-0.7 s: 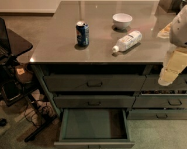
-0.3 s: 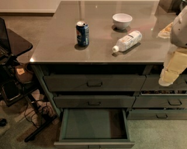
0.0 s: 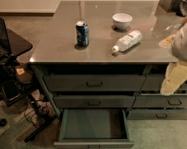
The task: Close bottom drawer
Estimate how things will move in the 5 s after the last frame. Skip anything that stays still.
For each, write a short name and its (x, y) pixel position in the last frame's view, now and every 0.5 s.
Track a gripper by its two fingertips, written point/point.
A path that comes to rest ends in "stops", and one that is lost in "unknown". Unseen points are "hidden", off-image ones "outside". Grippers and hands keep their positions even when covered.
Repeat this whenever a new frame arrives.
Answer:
robot gripper with yellow fingers: (160, 44)/(165, 94) (153, 73)/(158, 116) (149, 100)/(153, 136) (147, 123)/(149, 148) (145, 139)/(147, 148) (143, 141)/(145, 148) (141, 142)/(143, 148) outside outside outside outside

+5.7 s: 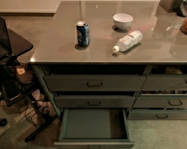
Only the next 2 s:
empty gray-green drawer with black handle: (94, 127) (94, 127) (94, 127) (94, 127) (95, 124)
robot gripper with yellow fingers: outside outside outside (125, 147)/(127, 148) (123, 142)/(126, 148)

